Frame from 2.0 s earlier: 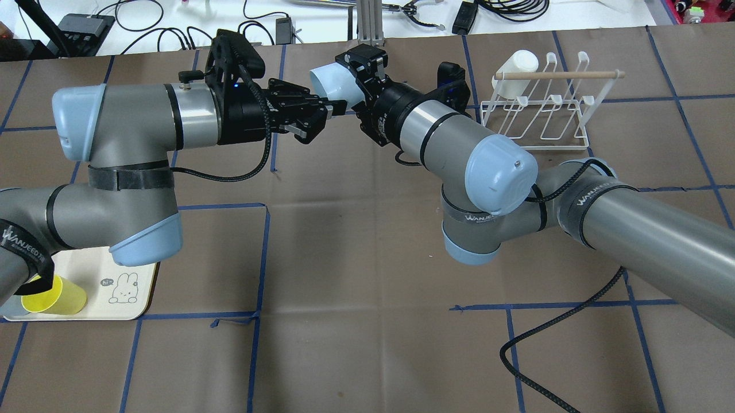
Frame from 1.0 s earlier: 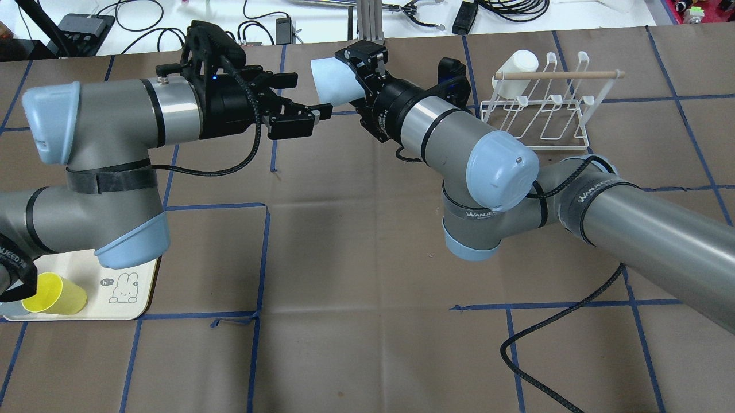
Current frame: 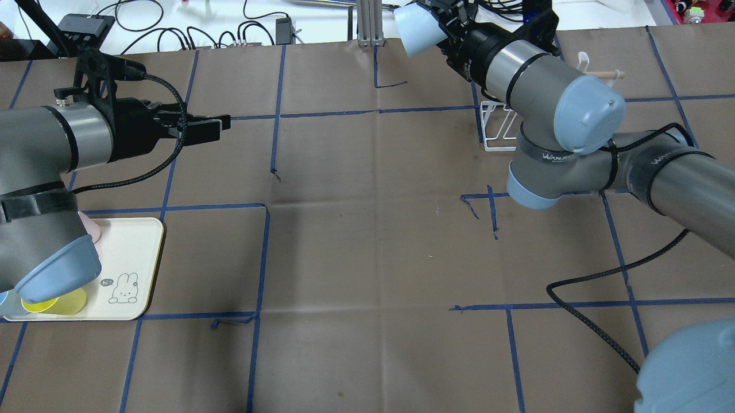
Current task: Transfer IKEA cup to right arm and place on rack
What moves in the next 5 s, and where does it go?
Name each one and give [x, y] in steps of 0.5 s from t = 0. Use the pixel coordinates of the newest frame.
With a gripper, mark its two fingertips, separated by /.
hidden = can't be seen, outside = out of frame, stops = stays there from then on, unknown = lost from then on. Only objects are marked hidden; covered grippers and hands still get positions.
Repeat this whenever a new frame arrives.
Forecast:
light blue cup: [420, 28] [448, 22] [544, 14] [575, 17] [595, 24] [594, 32] [594, 39] [593, 42] [590, 46] [583, 63] [580, 72]
robot's left gripper: [190, 107]/[230, 119] [181, 117]/[223, 120] [198, 126]/[241, 134] [177, 137]/[227, 144] [154, 154]/[209, 156] [149, 154]/[205, 157] [152, 155]/[209, 157] [161, 154]/[218, 155] [162, 155]/[219, 155] [164, 156]/[220, 156] [167, 160]/[222, 160]
robot's right gripper: outside/[430, 34] outside/[499, 2] outside [568, 2]/outside [580, 15]/[612, 10] [577, 27]/[607, 21] [579, 32]/[609, 27] [576, 37]/[606, 33] [574, 41]/[603, 37] [571, 42]/[612, 36] [575, 33]/[617, 27]

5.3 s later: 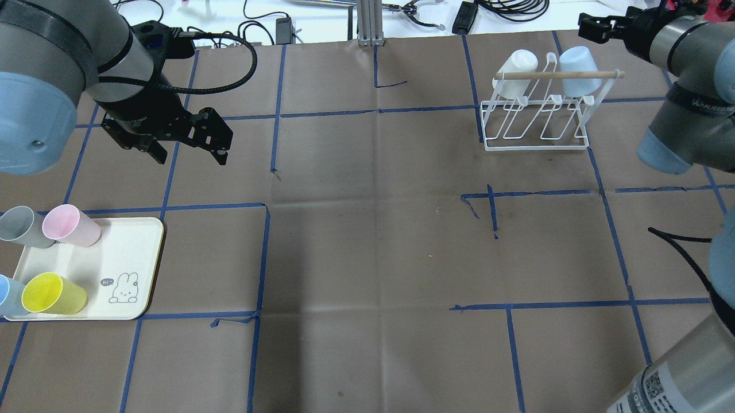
robot's right gripper: [582, 19]/[625, 13] [593, 18]/[639, 17] [581, 51]/[633, 50] [541, 96]/[596, 88] [521, 120]/[581, 114] [521, 125]/[583, 130] [516, 131]/[578, 137] [507, 135]/[568, 140] stops

